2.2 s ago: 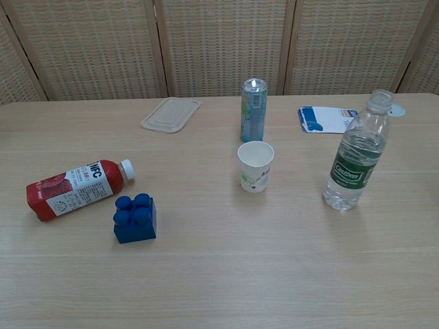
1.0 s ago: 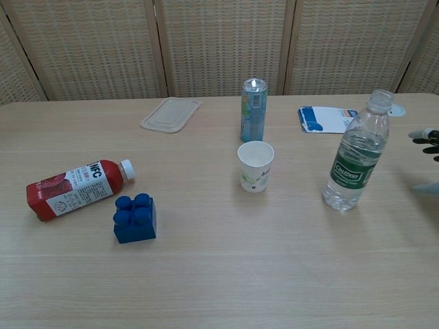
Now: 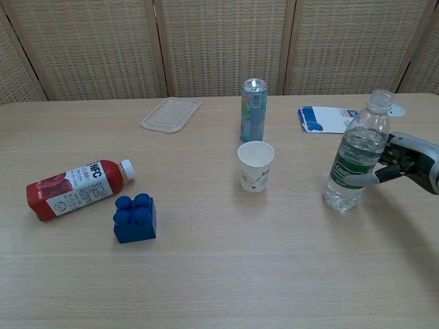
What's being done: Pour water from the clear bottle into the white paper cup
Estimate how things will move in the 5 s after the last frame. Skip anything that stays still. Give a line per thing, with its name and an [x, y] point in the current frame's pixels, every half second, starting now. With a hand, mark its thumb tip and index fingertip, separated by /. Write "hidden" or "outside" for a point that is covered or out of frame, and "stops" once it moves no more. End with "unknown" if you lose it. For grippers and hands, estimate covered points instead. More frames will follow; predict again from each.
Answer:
clear water bottle with green label: [358, 154] [353, 156] [356, 134] [350, 120] [342, 116] [328, 123] [325, 128] [322, 130] [321, 130] stops
five-fingered robot hand: [345, 179]/[351, 136] [327, 181]/[333, 136] [330, 158]/[334, 134] [335, 147]/[333, 120] [339, 140]/[330, 115] [328, 147]/[318, 122] [329, 150]/[318, 126] [329, 152]/[318, 128] [331, 151]/[319, 128] [336, 148]/[322, 126] [337, 148]/[322, 125]

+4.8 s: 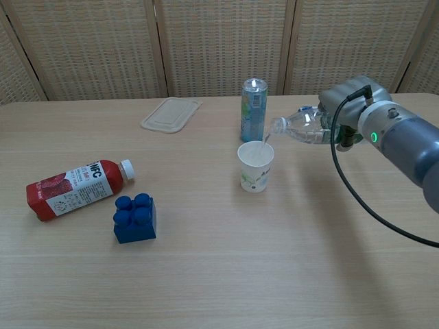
clear water bottle with green label: [321, 127] [320, 126] [321, 126] [327, 121] [344, 101] [352, 111] [345, 121] [341, 128] [343, 134] [350, 135] [355, 136]
five-fingered robot hand: [337, 148]/[322, 125] [337, 147]/[322, 125] [335, 147]/[322, 124] [326, 144]/[318, 119] [324, 127]/[324, 101] [325, 132]/[335, 108] [318, 139]/[329, 116] [315, 148]/[324, 122] [318, 154]/[326, 123] [329, 154]/[340, 117] [370, 157]/[372, 108]

